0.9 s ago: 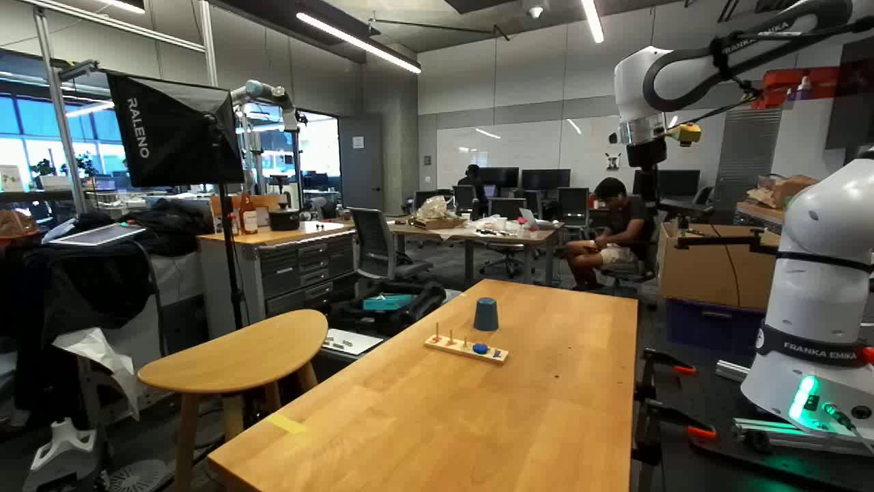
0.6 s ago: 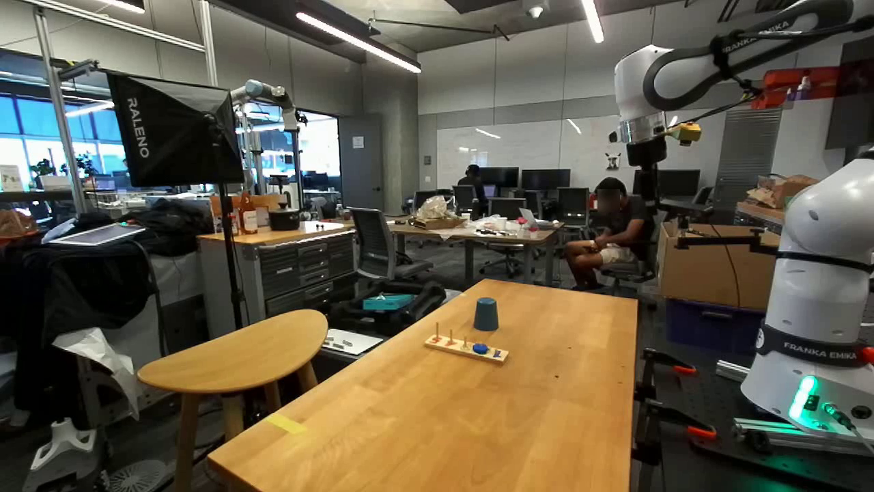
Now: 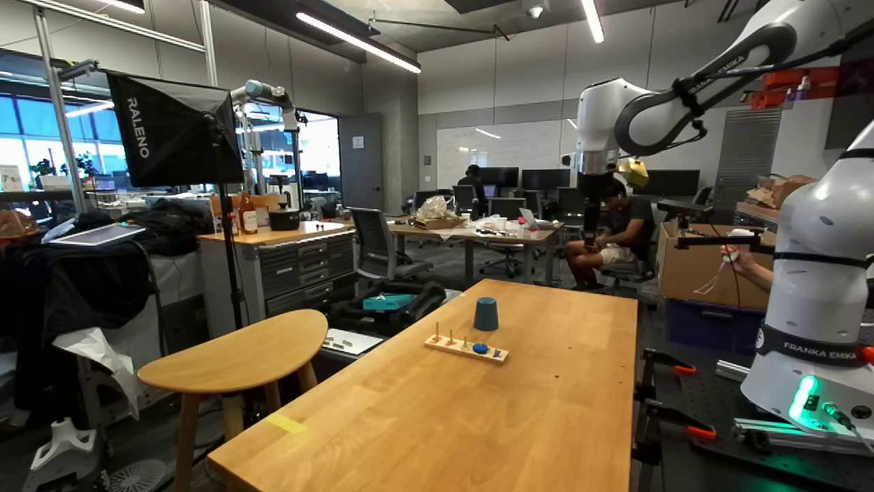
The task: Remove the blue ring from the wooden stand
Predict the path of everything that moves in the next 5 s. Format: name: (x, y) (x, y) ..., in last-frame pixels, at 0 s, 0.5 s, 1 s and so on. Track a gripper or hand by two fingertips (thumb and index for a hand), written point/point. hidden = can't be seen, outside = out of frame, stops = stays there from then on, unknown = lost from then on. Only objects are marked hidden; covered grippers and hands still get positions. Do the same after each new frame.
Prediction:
human hand holding controller: (731, 241)/(722, 247) (698, 251)/(686, 256) (689, 258)/(675, 264) (692, 268)/(678, 275) (692, 273)/(679, 280) stops
gripper: (592, 228)/(591, 243) (541, 267)/(537, 282) (495, 302)/(489, 317) (475, 321)/(468, 338) (477, 333)/(470, 351) (482, 333)/(475, 352) (484, 344)/(479, 356) stops

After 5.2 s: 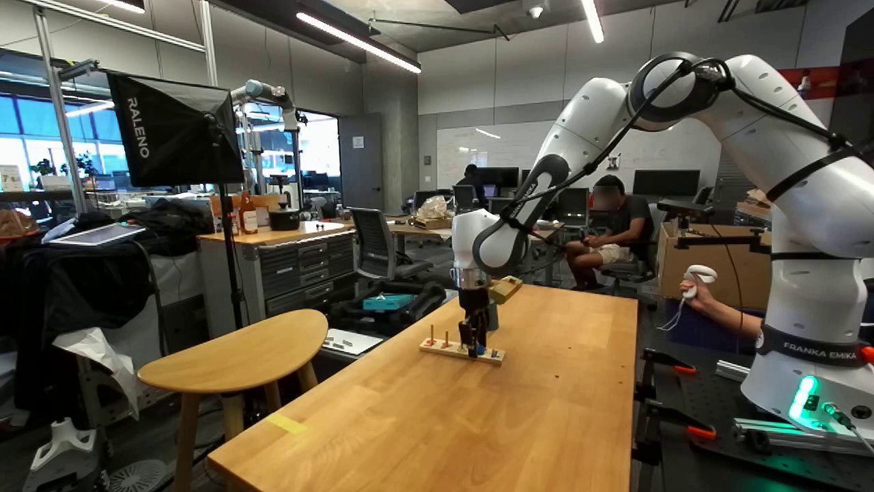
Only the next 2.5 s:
blue ring: (478, 350) (475, 350) (474, 340) (476, 334) (487, 337) (499, 339)
human hand holding controller: (694, 276)/(681, 284) (695, 276)/(683, 284) (707, 266)/(694, 274) (721, 253)/(707, 261) (736, 236)/(723, 244) (751, 218)/(740, 228)
gripper: (482, 346)/(474, 356) (479, 347)/(473, 354) (477, 346)/(472, 352) (481, 325)/(475, 331) (506, 331)/(499, 337) (500, 297)/(488, 309)

